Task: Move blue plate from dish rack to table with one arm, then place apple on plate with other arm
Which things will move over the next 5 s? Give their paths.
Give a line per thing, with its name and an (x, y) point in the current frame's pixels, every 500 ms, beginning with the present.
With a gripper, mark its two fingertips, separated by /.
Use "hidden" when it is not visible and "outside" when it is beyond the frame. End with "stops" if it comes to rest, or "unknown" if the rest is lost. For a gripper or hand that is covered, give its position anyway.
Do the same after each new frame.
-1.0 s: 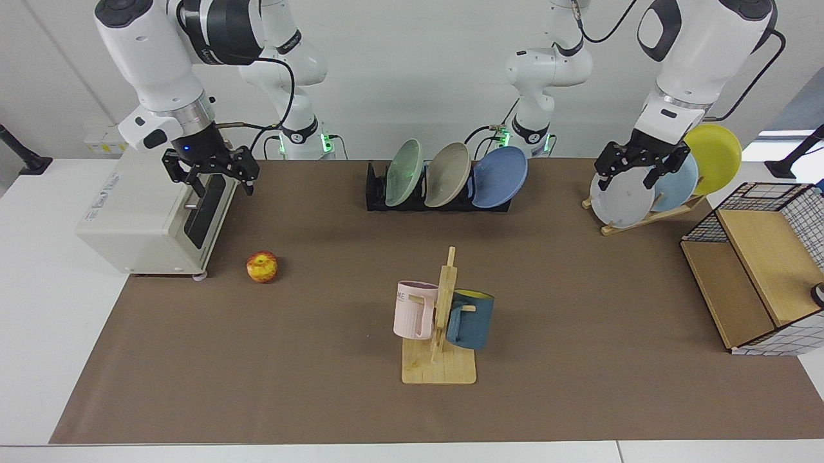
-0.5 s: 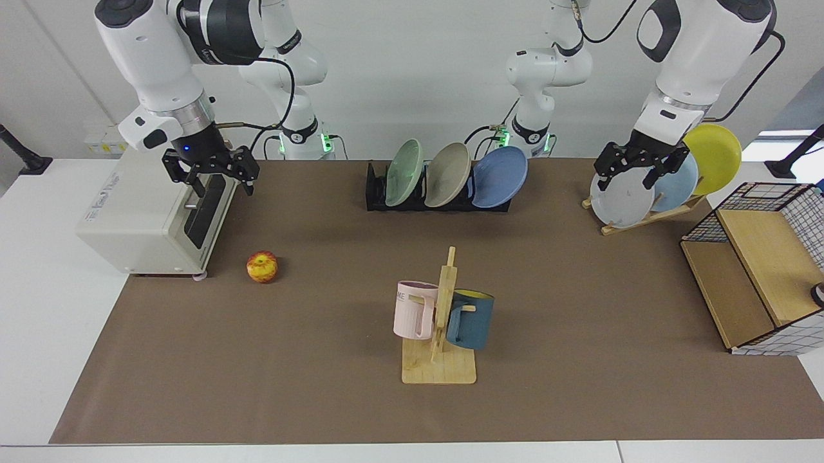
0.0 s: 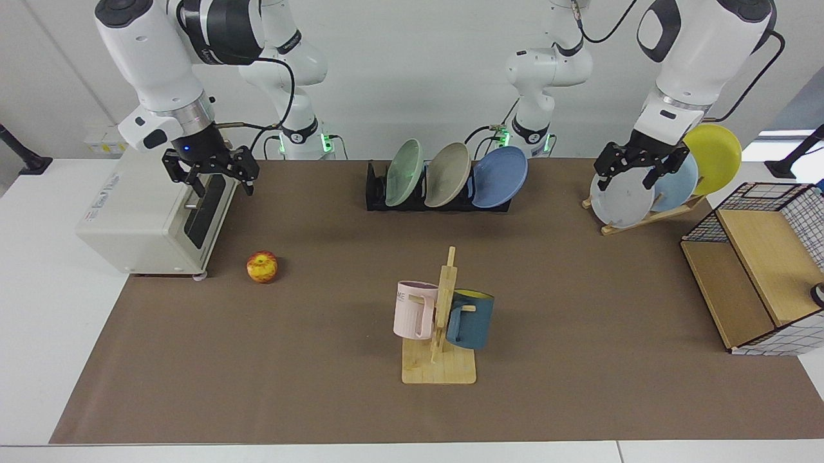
blue plate: (498, 177) (498, 177) (498, 177) (498, 177) (498, 177) (498, 177) (498, 177) (497, 178) (500, 175) (536, 187) (500, 229)
red-yellow apple: (263, 266) (263, 266) (263, 266) (263, 266) (263, 266) (263, 266) (263, 266) (260, 267) (257, 269) (249, 253) (238, 220)
robot's left gripper: (603, 189)/(645, 188) (602, 188)/(644, 186) (554, 173)/(595, 175) (519, 167)/(555, 164) (517, 175)/(552, 168) (516, 177)/(548, 171) (516, 177)/(536, 174) (525, 175)/(528, 175) (527, 160)/(530, 159) (575, 164)/(579, 163) (544, 220)/(546, 220)
robot's right gripper: (205, 196)/(250, 194) (205, 196)/(250, 194) (201, 196)/(246, 195) (207, 221)/(250, 221) (223, 264)/(263, 263) (238, 274)/(275, 273) (245, 276)/(280, 276) (249, 276)/(276, 275) (247, 278)/(274, 277) (239, 267)/(268, 265) (227, 230)/(259, 229)

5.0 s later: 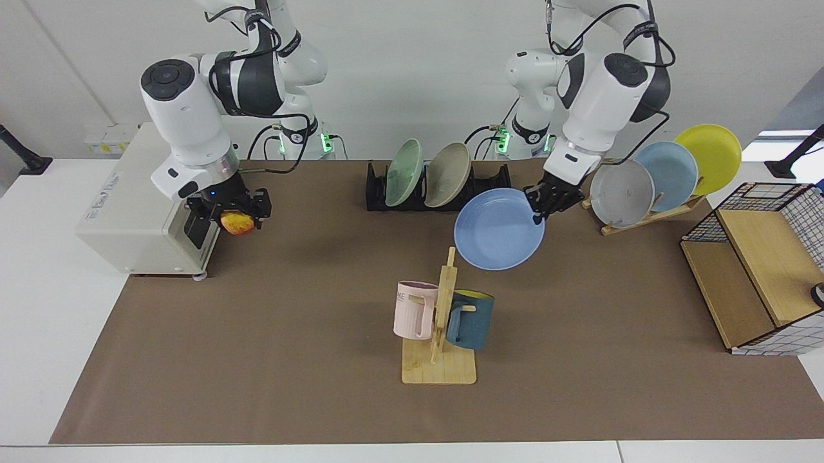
blue plate: (500, 229) (440, 247) (430, 248) stops
red-yellow apple: (238, 220) (247, 219) (251, 219) (268, 218) (290, 220) (344, 223) (377, 223) (425, 234) stops
robot's left gripper: (543, 221)/(546, 220) (475, 243)/(477, 243) (462, 245)/(464, 245) (460, 247)/(464, 247) (465, 243)/(496, 241) (519, 220)/(556, 216) (582, 190)/(622, 189) (593, 175)/(633, 175) stops
robot's right gripper: (227, 230)/(259, 229) (237, 228)/(269, 226) (243, 228)/(274, 226) (263, 227)/(294, 224) (272, 227)/(303, 223) (327, 231)/(356, 228) (387, 228)/(414, 228) (412, 241)/(437, 241) (412, 247)/(441, 247) (394, 239)/(433, 241) (271, 258)/(317, 255)

